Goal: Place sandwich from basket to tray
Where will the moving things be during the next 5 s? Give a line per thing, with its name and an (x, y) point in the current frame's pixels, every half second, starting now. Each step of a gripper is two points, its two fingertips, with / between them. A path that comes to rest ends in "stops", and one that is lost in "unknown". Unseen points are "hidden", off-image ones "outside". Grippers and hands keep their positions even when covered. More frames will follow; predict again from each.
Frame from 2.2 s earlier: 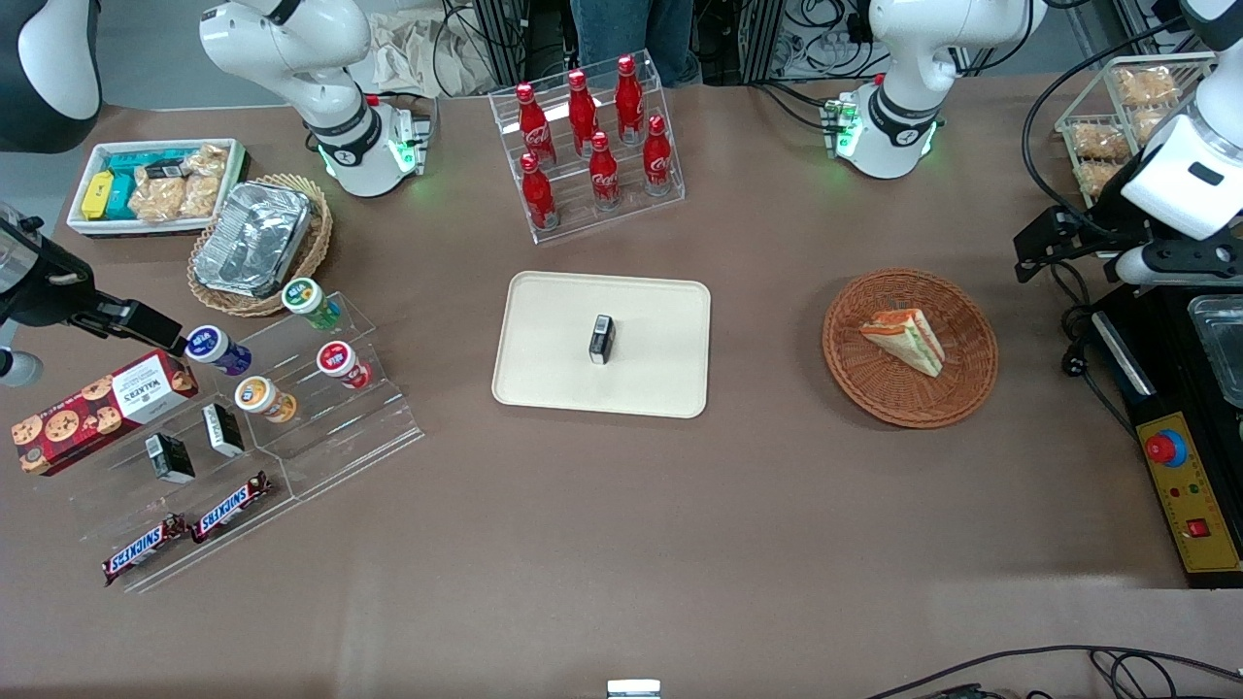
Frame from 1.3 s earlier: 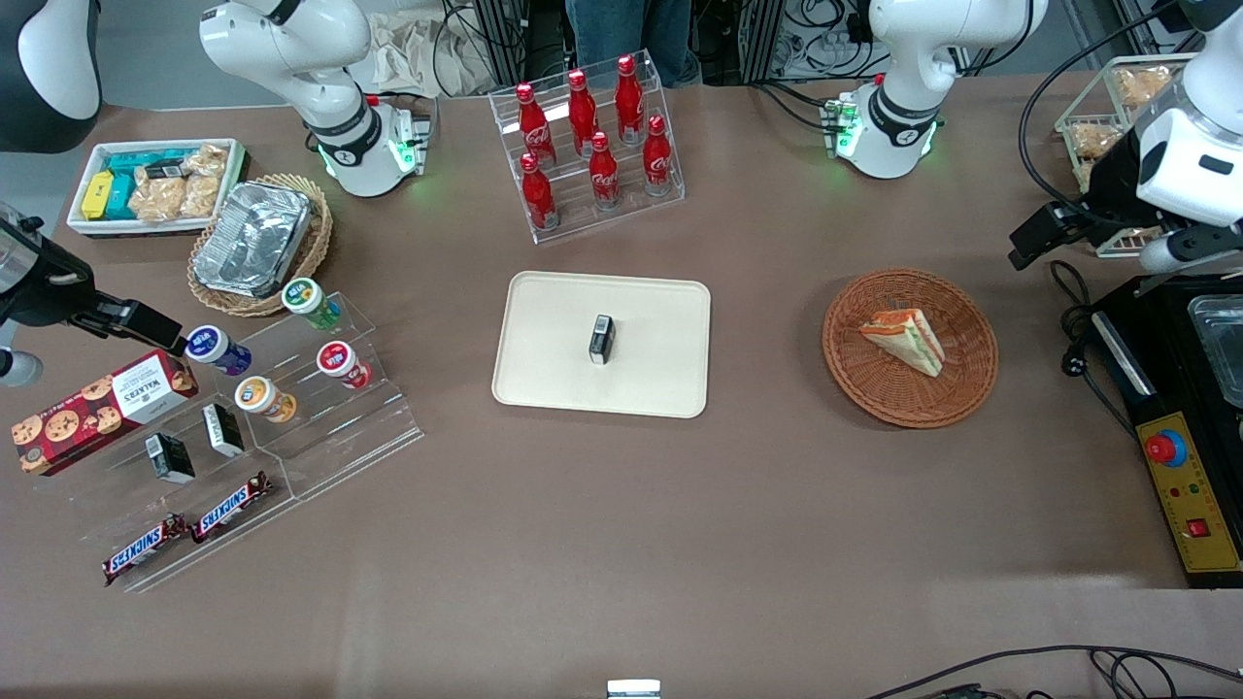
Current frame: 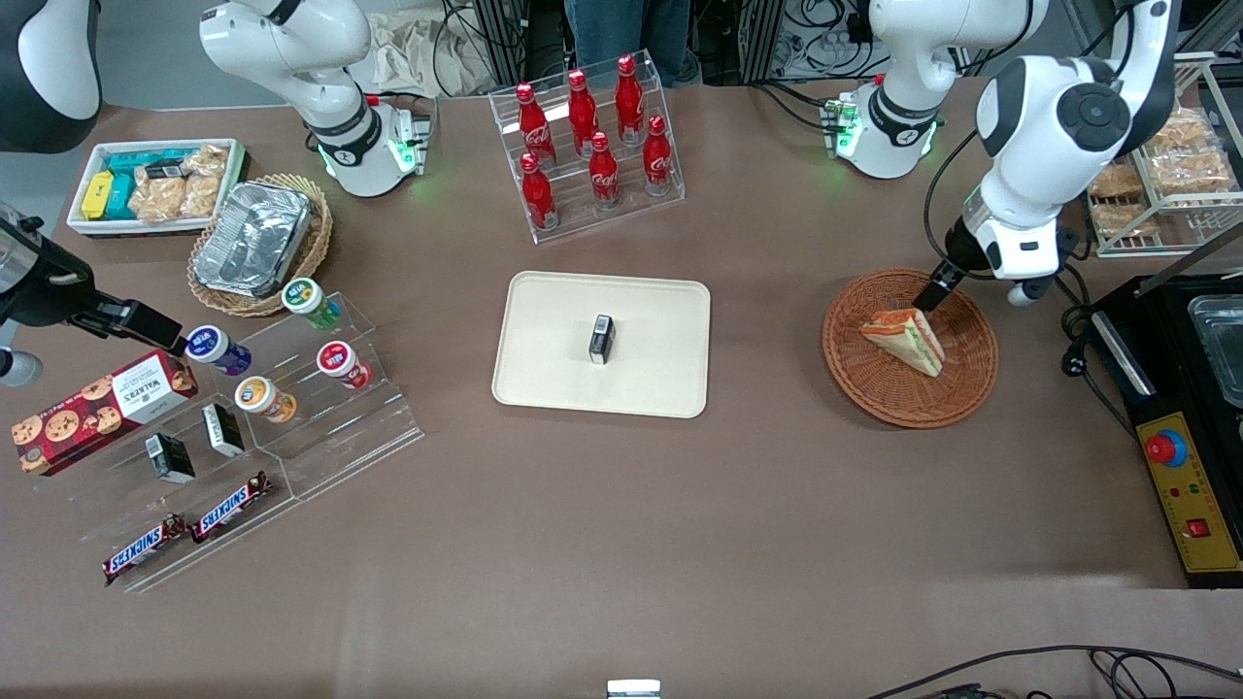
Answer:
triangular sandwich: (907, 340) (907, 340) (907, 340) (907, 340) (907, 340) (925, 328) (951, 310) (976, 292) (894, 300) (789, 314) (735, 324)
gripper: (925, 308)/(953, 269) (915, 325)/(941, 286) (907, 338)/(932, 299) (902, 347)/(925, 309) (898, 353)/(920, 317) (901, 346)/(909, 334) (919, 327)/(925, 319) (972, 274)/(980, 268) (871, 258)/(882, 254) (766, 279)/(776, 277) (718, 298)/(728, 299)

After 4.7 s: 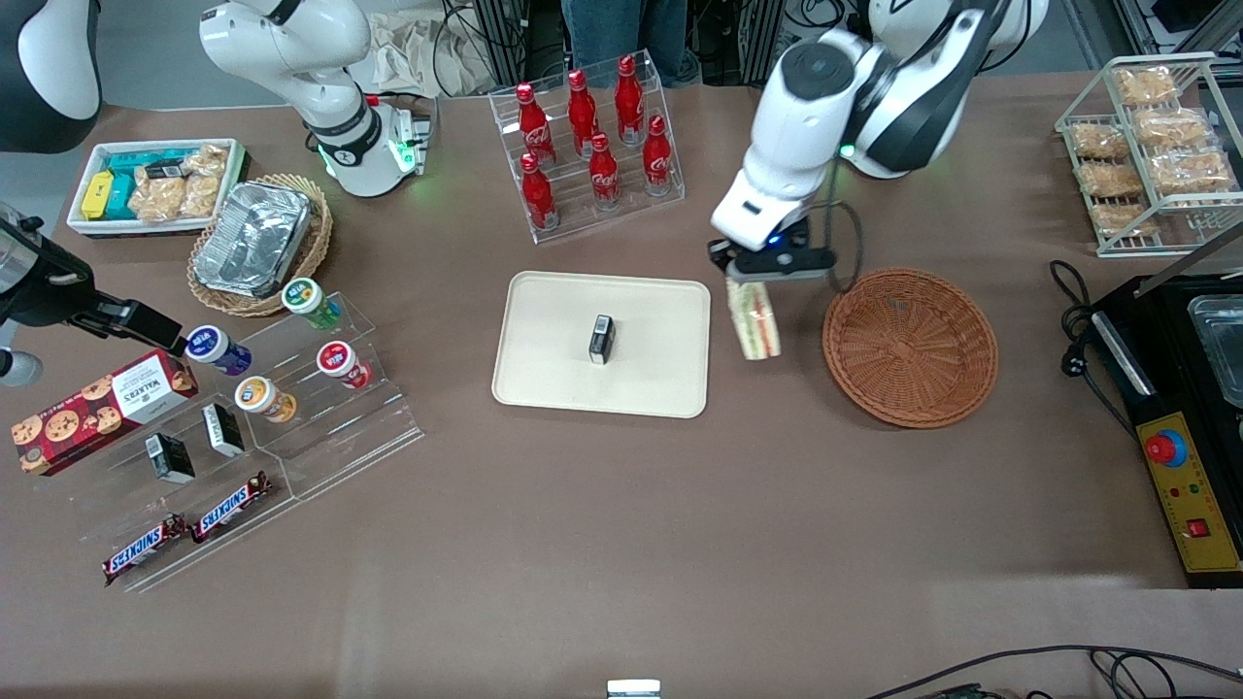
triangular sandwich: (754, 318) (726, 327) (698, 335) (674, 342) stops
gripper: (739, 290)/(749, 290) (705, 299)/(714, 300) (678, 307)/(686, 309) (670, 313)/(678, 315) (672, 320)/(680, 321) (673, 325)/(681, 326) (664, 327)/(693, 332) (654, 325)/(703, 333) (673, 330)/(730, 336) (751, 330)/(817, 330) (831, 324)/(905, 321)

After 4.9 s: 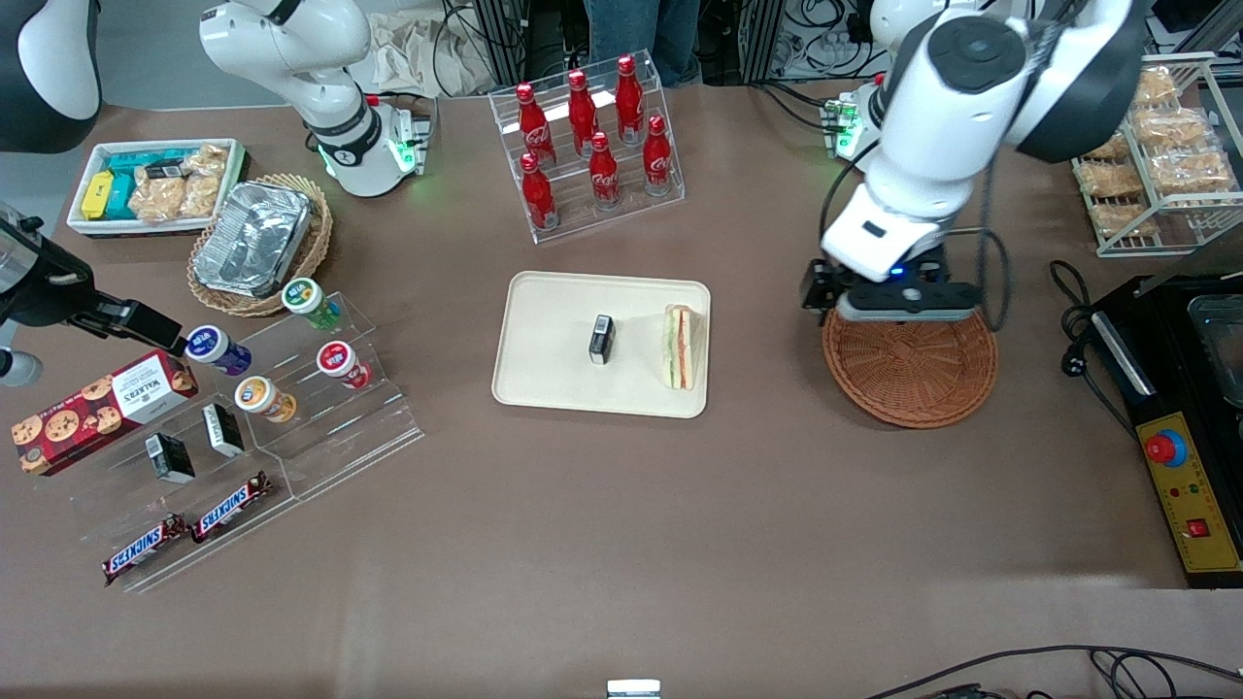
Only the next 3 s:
gripper: (817, 325)/(890, 323) (876, 311)/(954, 305) (977, 256)/(1058, 261) (967, 225)/(1045, 232) (958, 200)/(1033, 206) (947, 195)/(1019, 201) (952, 178)/(1024, 184)

